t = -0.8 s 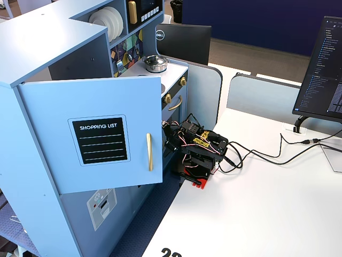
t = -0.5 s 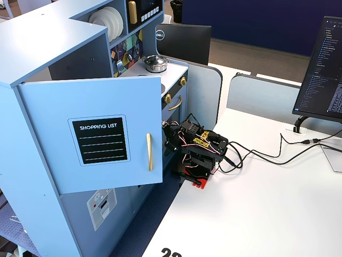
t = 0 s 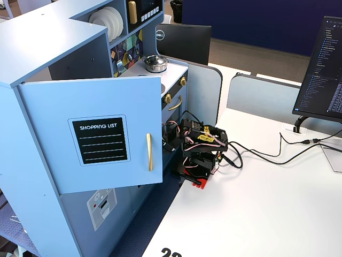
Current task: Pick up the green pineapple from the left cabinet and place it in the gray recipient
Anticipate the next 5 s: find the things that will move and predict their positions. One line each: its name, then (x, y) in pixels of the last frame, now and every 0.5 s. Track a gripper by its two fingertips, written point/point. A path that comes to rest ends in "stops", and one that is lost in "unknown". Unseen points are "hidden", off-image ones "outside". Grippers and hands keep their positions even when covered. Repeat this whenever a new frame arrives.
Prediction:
green toy pineapple: hidden hidden hidden hidden hidden hidden hidden hidden (139, 77) (123, 79) hidden
black robot gripper: (150, 158)/(148, 156) (143, 154)/(141, 148) (136, 150)/(135, 141) (129, 146)/(127, 134) (120, 144)/(119, 132) (115, 142)/(115, 134) (122, 136)/(123, 129) (139, 117)/(139, 111) (139, 90)/(141, 84) (122, 86)/(124, 81) (115, 92)/(118, 83)

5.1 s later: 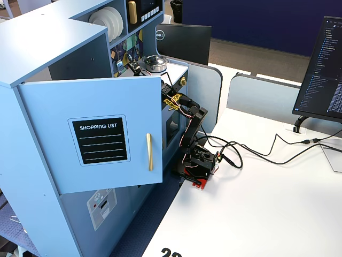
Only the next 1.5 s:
black robot gripper: (114, 94)/(118, 84) (147, 110)/(148, 101) (153, 135)/(152, 130) (157, 156)/(156, 154)

